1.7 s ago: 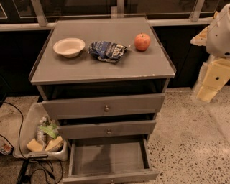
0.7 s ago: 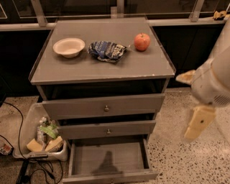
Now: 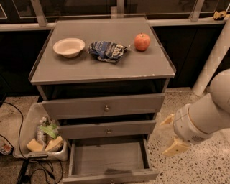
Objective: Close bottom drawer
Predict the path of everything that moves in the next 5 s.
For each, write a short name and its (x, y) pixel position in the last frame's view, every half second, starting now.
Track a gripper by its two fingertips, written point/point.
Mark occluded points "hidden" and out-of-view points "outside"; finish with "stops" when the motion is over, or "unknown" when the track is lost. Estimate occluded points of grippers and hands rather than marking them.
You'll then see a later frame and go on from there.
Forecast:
robot gripper with yellow fingers: (160, 126)/(163, 154) (160, 134)/(162, 146) (153, 144)/(155, 149) (145, 152)/(146, 155) (142, 154)/(142, 157) (141, 156)/(142, 158) (140, 157)/(141, 160) (139, 160)/(140, 162) (138, 162)/(139, 164) (136, 166)/(136, 168) (133, 173)/(134, 175)

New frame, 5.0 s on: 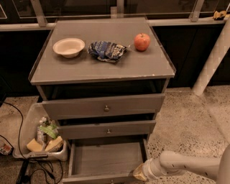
grey wooden drawer with knob: (110, 161) (110, 161) (110, 161) (110, 161) (110, 161) (110, 161) (110, 161) (110, 158) (109, 152) (109, 148) (109, 146)
robot gripper with yellow fingers: (133, 173)/(134, 175) (133, 175)/(133, 177) (132, 176)/(133, 179) (132, 179)/(132, 181) (131, 180)/(132, 183) (131, 181)/(132, 183) (132, 179)/(133, 183) (134, 175)/(135, 183) (136, 170)/(131, 183) (131, 165)/(127, 175) (126, 157)/(126, 160)

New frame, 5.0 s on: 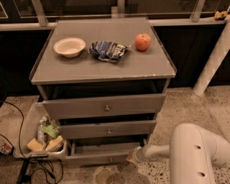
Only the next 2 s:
grey wooden drawer with knob: (109, 146) (109, 142) (109, 140) (109, 139) (109, 138)
robot gripper with yellow fingers: (126, 157)/(126, 160) (127, 153)/(128, 155) (129, 148)/(128, 156) (132, 143)/(127, 161) (134, 139)/(126, 165)

